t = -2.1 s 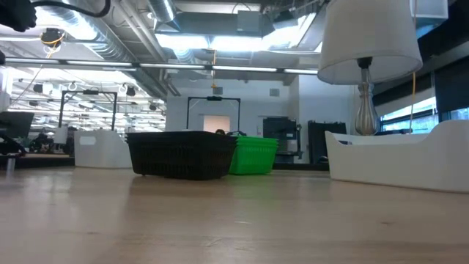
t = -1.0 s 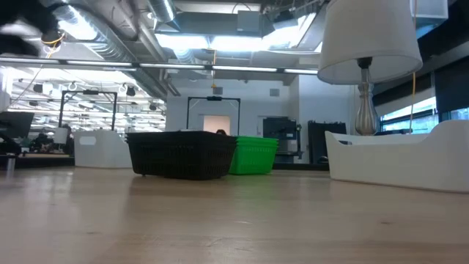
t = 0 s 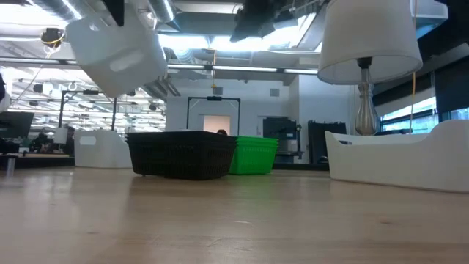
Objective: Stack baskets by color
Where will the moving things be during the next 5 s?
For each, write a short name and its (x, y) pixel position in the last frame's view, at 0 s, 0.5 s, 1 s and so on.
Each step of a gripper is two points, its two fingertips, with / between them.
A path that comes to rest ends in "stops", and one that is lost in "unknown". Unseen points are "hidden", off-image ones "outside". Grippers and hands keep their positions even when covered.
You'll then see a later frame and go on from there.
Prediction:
white plastic basket: (117, 50) (120, 43) (122, 36) (120, 46) (114, 66) (108, 87) (105, 97) (102, 108) (99, 116) (93, 119) (85, 123)
white plastic basket: (106, 150) (106, 150) (106, 150) (106, 150) (106, 150) (106, 150) (104, 149) (102, 149) (98, 149) (92, 148) (84, 148)
left gripper: (120, 26)/(122, 24) outside outside outside outside (142, 73)/(144, 71) (141, 84)/(143, 82) (140, 95)/(142, 93) (138, 105)/(140, 103) (136, 110)/(138, 108) (131, 115)/(134, 114)
right gripper: (230, 41)/(234, 40) (189, 64)/(194, 63) (149, 88)/(153, 86) (143, 79)/(147, 78) (160, 50)/(164, 49) (177, 21)/(181, 20) (180, 24)/(184, 23) (183, 27)/(187, 26) (186, 29)/(190, 28) stops

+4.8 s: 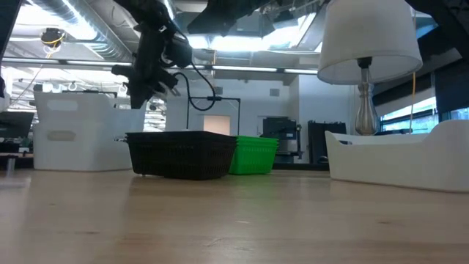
white plastic basket: (89, 121) (78, 125) (81, 136) stops
left gripper: (134, 113)/(137, 111) (126, 119)/(130, 117) (126, 121)/(130, 120) (138, 79)/(142, 77) (138, 37)/(141, 35) (136, 24)/(139, 23) (134, 19)/(137, 18) stops
right gripper: (187, 30)/(191, 29) (187, 30)/(191, 29) (191, 31)/(194, 29) (255, 27)/(260, 26) (299, 59)/(302, 57) (312, 79)/(315, 77) (319, 93)/(322, 92) (327, 96)/(330, 95) (325, 68)/(329, 67) (335, 96)/(341, 93) (339, 125)/(347, 125)

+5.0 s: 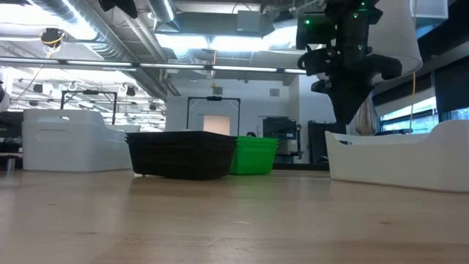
white plastic basket: (409, 157) (409, 157) (409, 157) (407, 156) (384, 141) (328, 107) (272, 73) (238, 74) (237, 128) (237, 139) (236, 139)
right gripper: (339, 125)/(347, 125) (335, 138)/(343, 137) (335, 139)/(343, 138) (341, 142)/(345, 142) (315, 110)/(320, 111) (320, 68)/(324, 69) (324, 25)/(329, 27) (326, 35)/(331, 36) (324, 122)/(330, 122) (302, 125)/(333, 128) outside

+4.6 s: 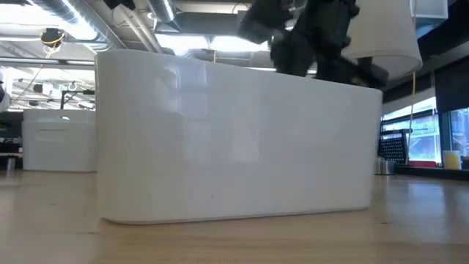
white plastic basket: (237, 139) (235, 139) (234, 139) (233, 139) (233, 139) (233, 139) (233, 139) (239, 139) (235, 137) (208, 135) (209, 101)
left gripper: (132, 10)/(135, 9) outside outside outside outside (101, 33)/(125, 40) (101, 55)/(129, 62) (102, 89)/(136, 92) (95, 106)/(125, 106) (76, 102)/(89, 102) (103, 63)/(110, 62)

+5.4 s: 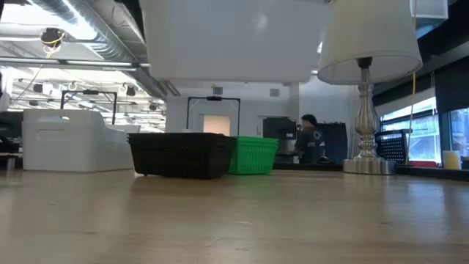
white plastic basket: (234, 34) (251, 26) (251, 28) (251, 29) (252, 28) (252, 27) (245, 29) (227, 38) (221, 43) (230, 23) (237, 10)
left gripper: (145, 44)/(150, 42) (185, 32)/(190, 29) (187, 33)/(191, 31) (188, 34)/(192, 32) (189, 34)/(193, 32) (187, 33)/(192, 31) (182, 31)/(186, 28) (168, 29)/(173, 26) (160, 35)/(166, 33) (166, 29)/(172, 27) (170, 21)/(175, 19)

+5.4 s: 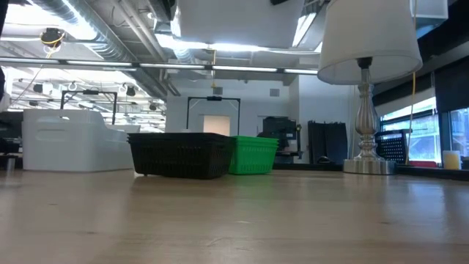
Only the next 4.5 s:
white plastic basket: (239, 9) (240, 10) (245, 10) (246, 7) (244, 8) (245, 19) (247, 39) (219, 55) (216, 36) (237, 45)
left gripper: (169, 21)/(174, 18) (171, 19)/(177, 17) (173, 16)/(181, 12) (169, 7)/(183, 3) outside outside outside outside outside outside
right gripper: (275, 9)/(271, 3) (275, 6)/(271, 4) (276, 6)/(272, 3) (276, 4)/(272, 1) outside (272, 4)/(268, 1) (253, 5)/(249, 2) (212, 10)/(208, 7) outside outside

